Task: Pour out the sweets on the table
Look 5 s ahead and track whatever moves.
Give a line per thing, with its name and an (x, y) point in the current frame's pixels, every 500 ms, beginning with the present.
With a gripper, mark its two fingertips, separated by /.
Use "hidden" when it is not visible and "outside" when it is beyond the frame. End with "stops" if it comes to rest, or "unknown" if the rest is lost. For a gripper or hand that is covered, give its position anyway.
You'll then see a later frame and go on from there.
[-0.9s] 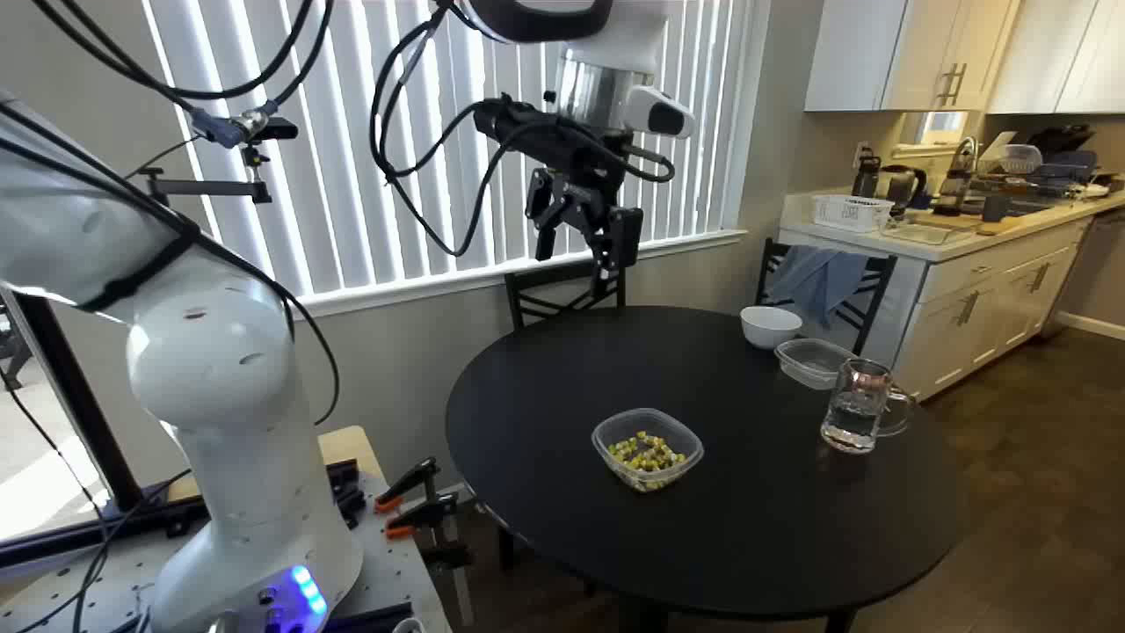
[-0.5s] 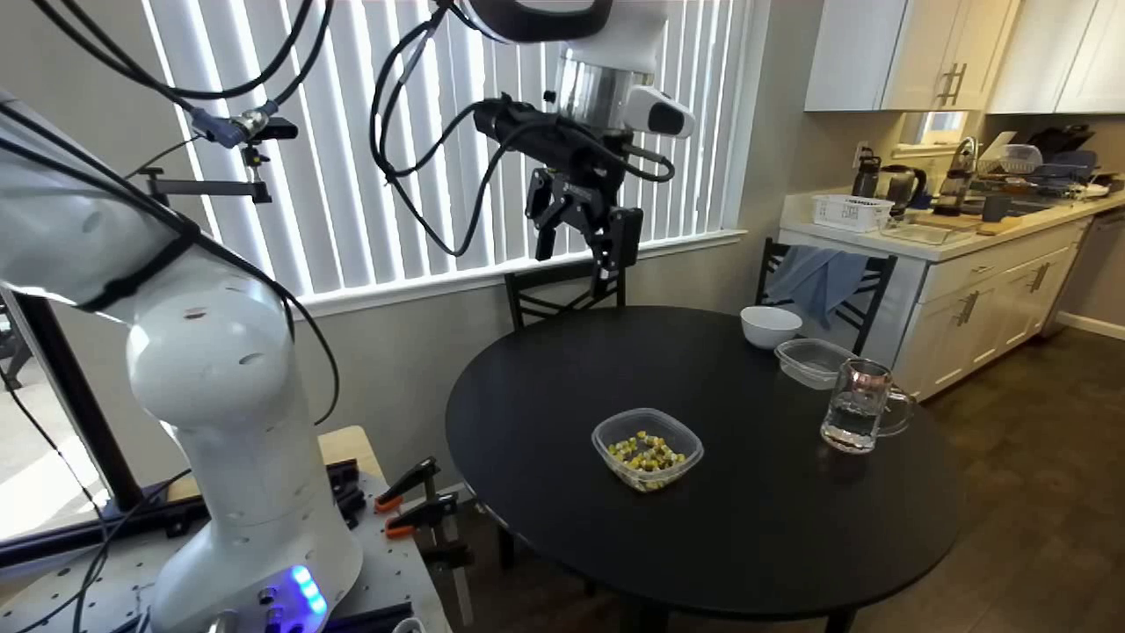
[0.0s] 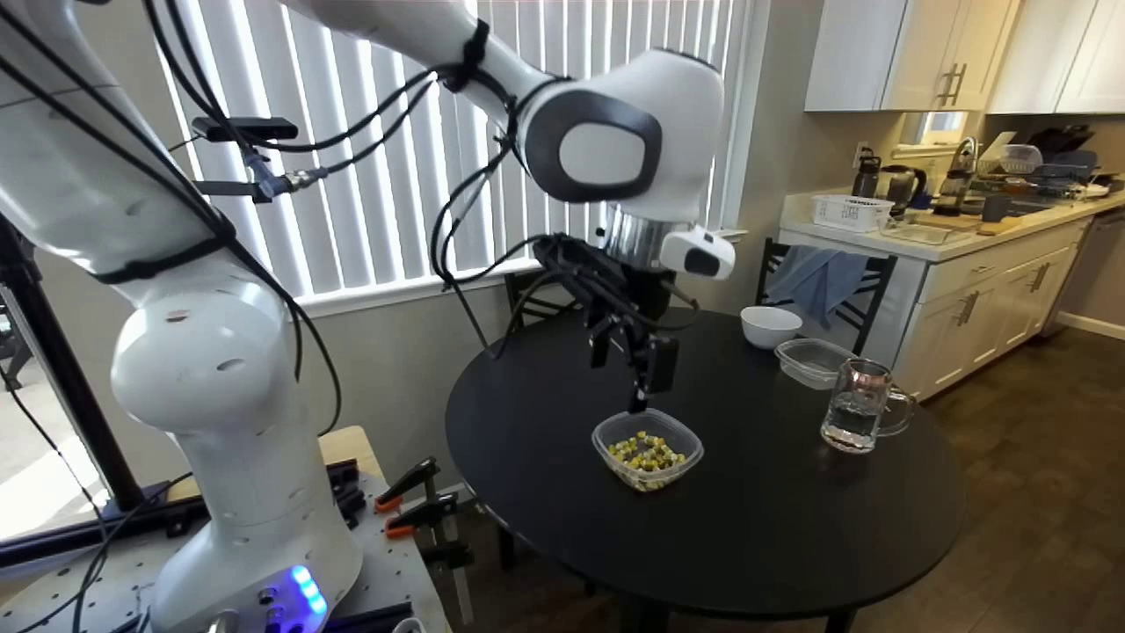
clear plastic container: (647, 448) (647, 448) (647, 448) (647, 448) (647, 448) (647, 448) (650, 453) (676, 463) (709, 473) (725, 475) (732, 450)
yellow wrapped sweets: (645, 455) (645, 455) (645, 455) (645, 455) (645, 455) (645, 455) (647, 458) (671, 469) (705, 483) (720, 488) (731, 466)
gripper: (634, 410)/(598, 370) (656, 504)/(631, 464) (675, 525)/(659, 490) (673, 514)/(665, 482) (689, 489)/(677, 458) (680, 474)/(671, 443) (671, 503)/(664, 477) (678, 509)/(676, 498) (712, 500)/(711, 498) (748, 482)/(746, 482) (765, 435)/(762, 436)

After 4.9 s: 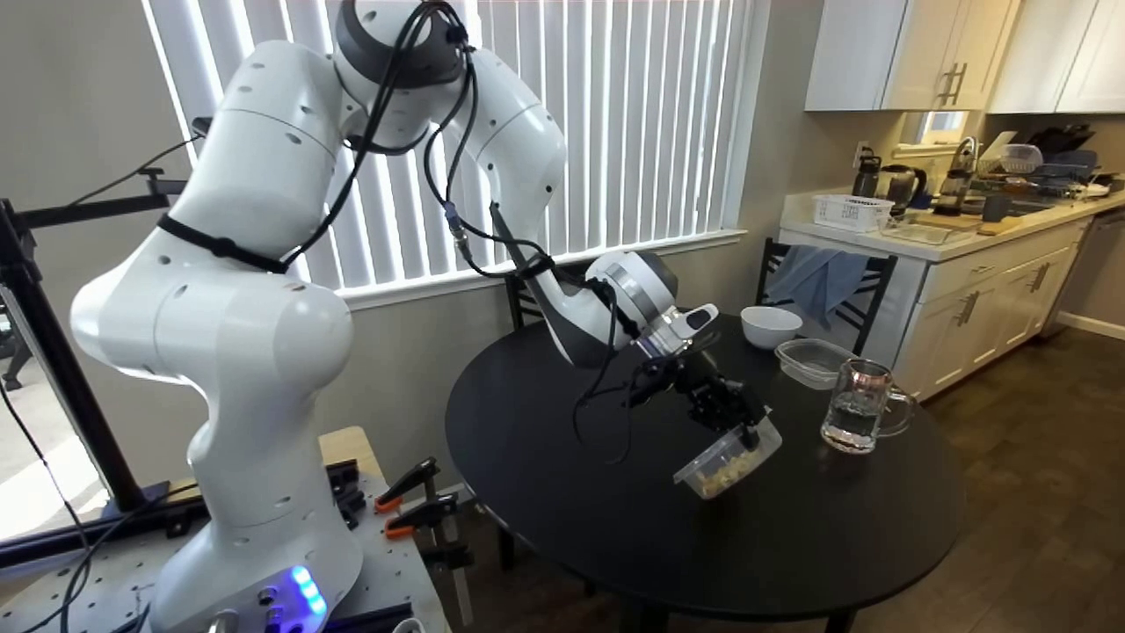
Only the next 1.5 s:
clear plastic container: (729, 457) (750, 404) (740, 379) (763, 388)
yellow wrapped sweets: (728, 473) (751, 420) (714, 405) (682, 433)
gripper: (760, 445)/(758, 446) (785, 373)/(783, 375) (749, 340)/(748, 343) (769, 344)/(768, 347)

